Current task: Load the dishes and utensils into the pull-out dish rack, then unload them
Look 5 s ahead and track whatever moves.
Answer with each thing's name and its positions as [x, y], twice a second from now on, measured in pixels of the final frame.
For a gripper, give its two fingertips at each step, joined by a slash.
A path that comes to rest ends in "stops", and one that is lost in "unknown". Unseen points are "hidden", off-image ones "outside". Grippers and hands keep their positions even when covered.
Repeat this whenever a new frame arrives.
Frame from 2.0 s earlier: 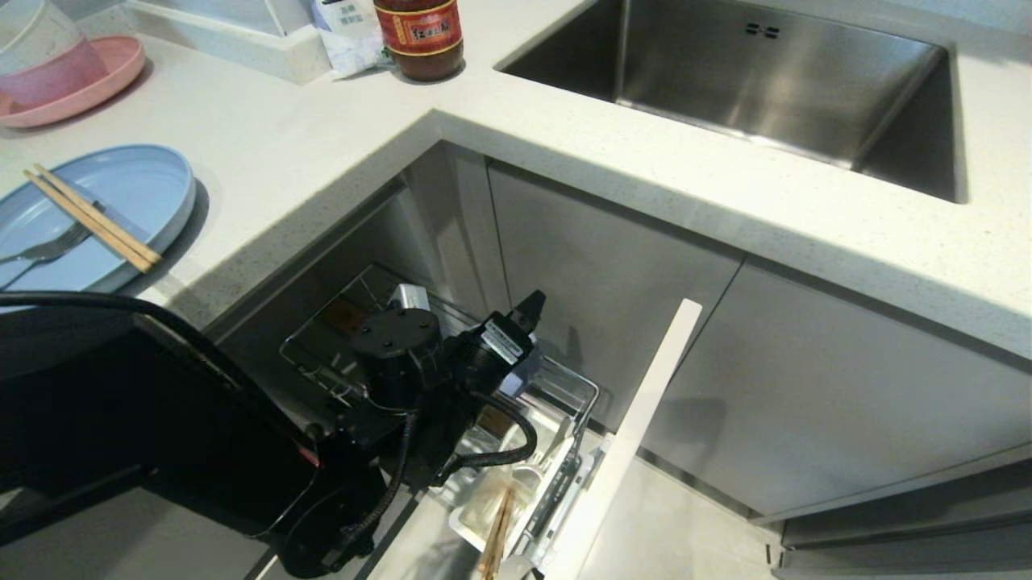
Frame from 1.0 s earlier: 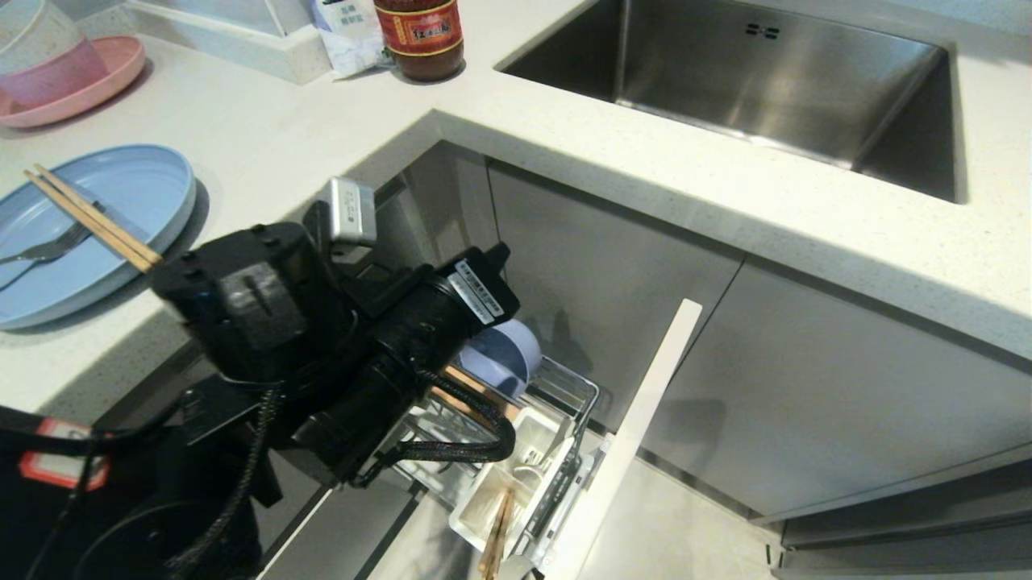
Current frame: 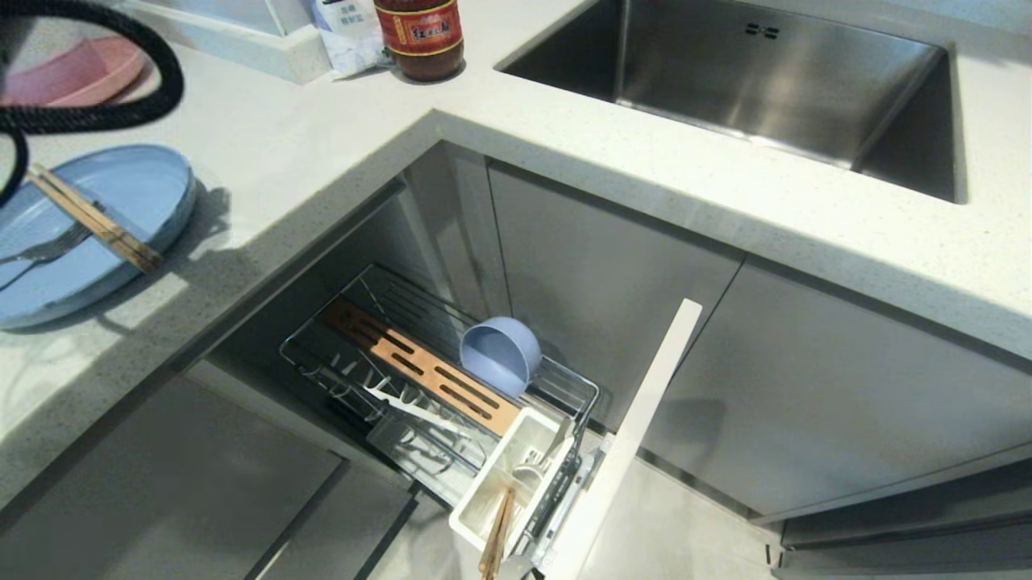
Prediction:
robot's left gripper: outside outside outside outside outside/[13, 156] outside/[96, 172] [3, 248]/[130, 179] [17, 255]/[149, 185] [28, 260]/[160, 190] [41, 254]/[151, 196] [92, 223]/[99, 219]

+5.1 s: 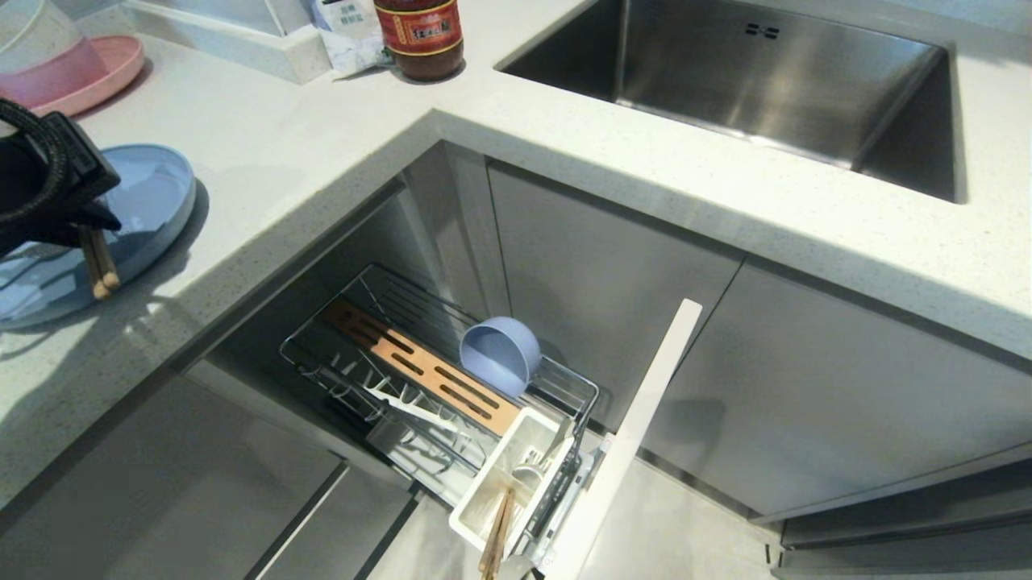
wooden chopsticks: [90, 226] [83, 197] [75, 168] [74, 153] [173, 311] [223, 436] [218, 514] [244, 568] [323, 575] [378, 571] [369, 566]
robot's left gripper: [92, 220]/[100, 216] [84, 209]/[92, 205] [14, 125]/[20, 118] [93, 129]/[97, 121] [225, 290]/[231, 285] [253, 427]/[261, 426] [222, 530]/[228, 533] outside outside outside outside

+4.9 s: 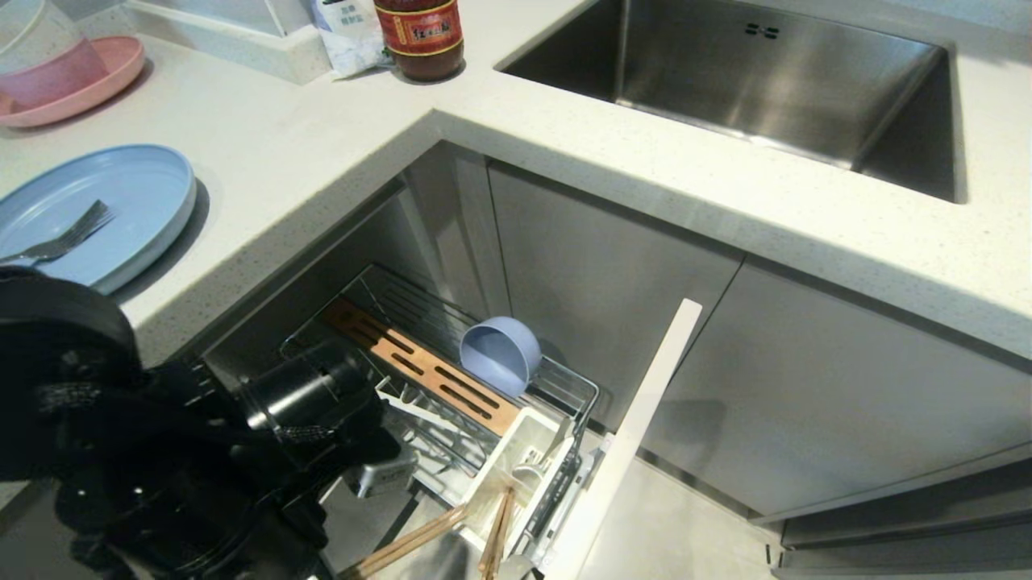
wooden chopsticks: [363, 569] [404, 546] [425, 542] [444, 537] [453, 539] [458, 535] [469, 518] [477, 504] stops
robot's left gripper: outside [379, 565]/[383, 570] [410, 557]/[413, 562] [442, 544]/[445, 548] [451, 547]/[455, 552] [464, 539]/[467, 544] [451, 520]/[482, 562] [440, 497]/[487, 559] [419, 462]/[466, 516] [404, 396]/[406, 397] [323, 230]/[325, 230]

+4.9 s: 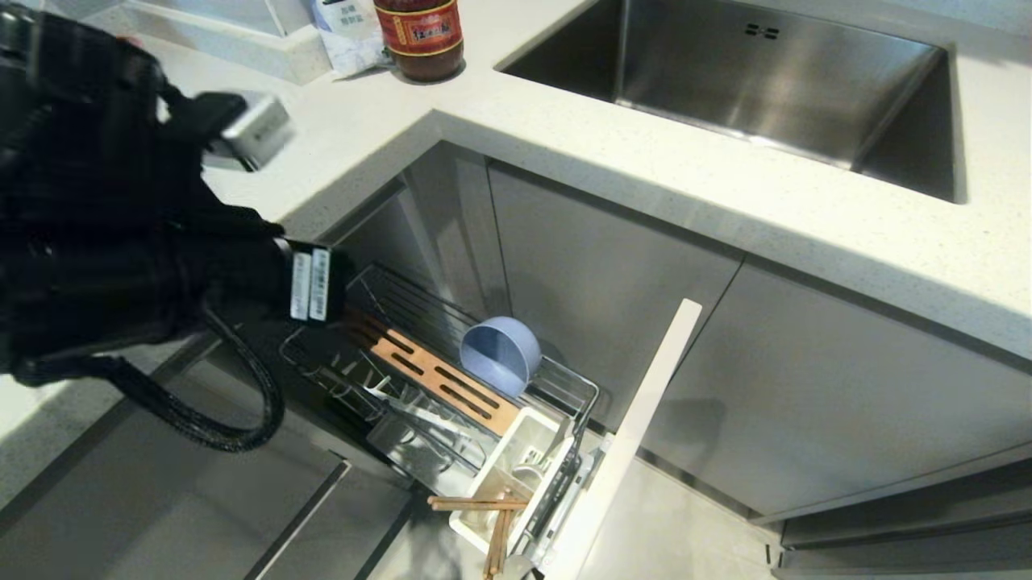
robot's left gripper: [341, 253]/[343, 254] [134, 105]/[136, 105] outside outside outside outside outside outside outside outside/[12, 291] outside/[29, 293]

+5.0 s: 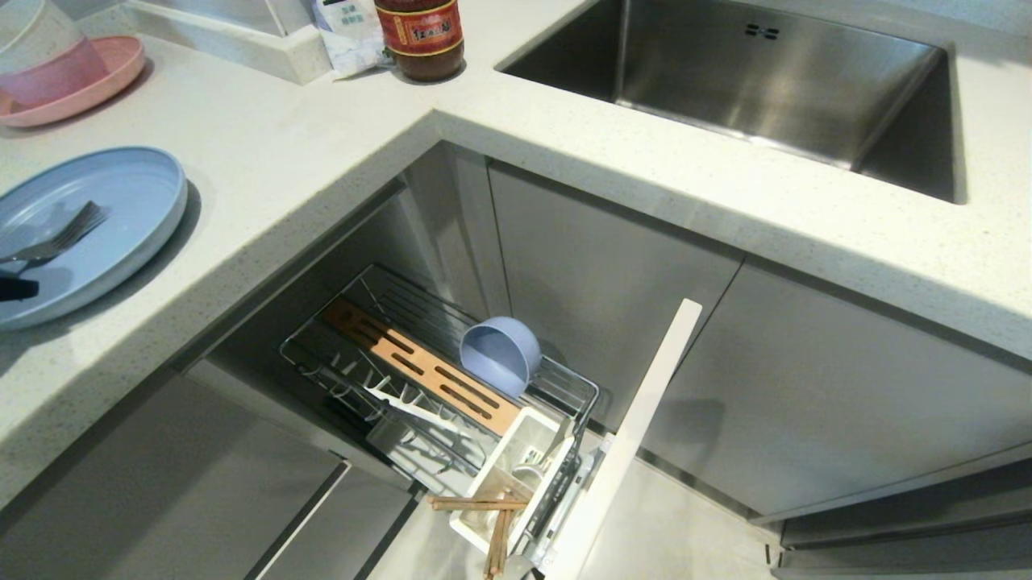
metal fork: [21, 255] [21, 255] [22, 255] [24, 258] [16, 230] [50, 163] [118, 141] [203, 267] [267, 383] [332, 435] [402, 458]
robot's left gripper: outside/[29, 293] outside/[41, 296] outside/[24, 290] outside outside [12, 143]/[14, 142] [167, 131]/[167, 129] [274, 245]/[275, 243] [340, 376]/[342, 377] [404, 432]/[406, 433] [453, 443]/[455, 445]

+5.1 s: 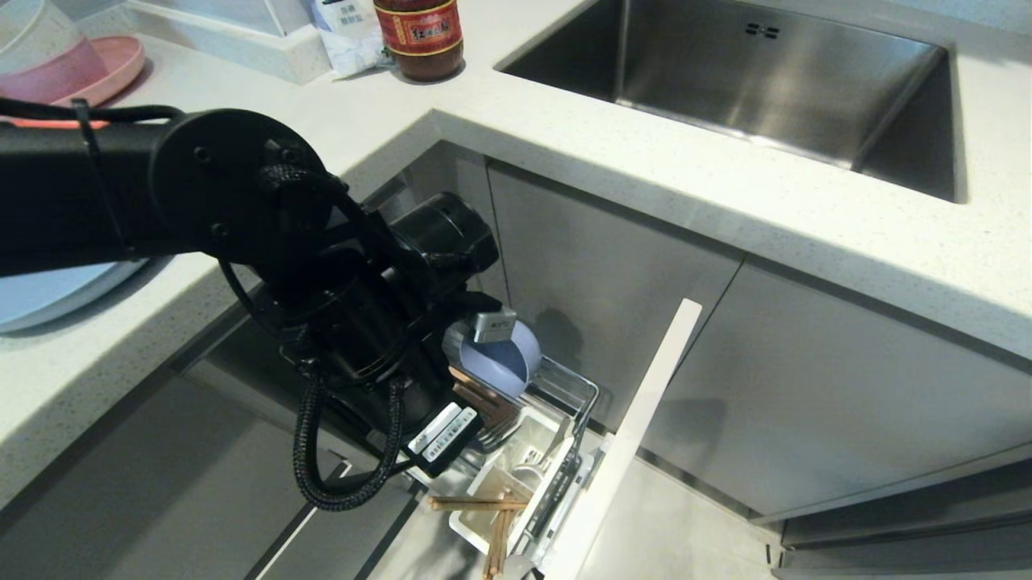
metal fork: [411, 461] [431, 465] [451, 462] [470, 459] [481, 458] [493, 455] stops
robot's left gripper: [456, 446]/[458, 448] [464, 454]/[465, 456] [489, 451]/[490, 453] [500, 454]/[501, 456] [505, 454]/[506, 456] [518, 454]/[519, 456] [521, 456]/[522, 458] [509, 428]/[531, 471] [494, 393]/[534, 458] [465, 346]/[511, 370] [381, 279]/[383, 279]

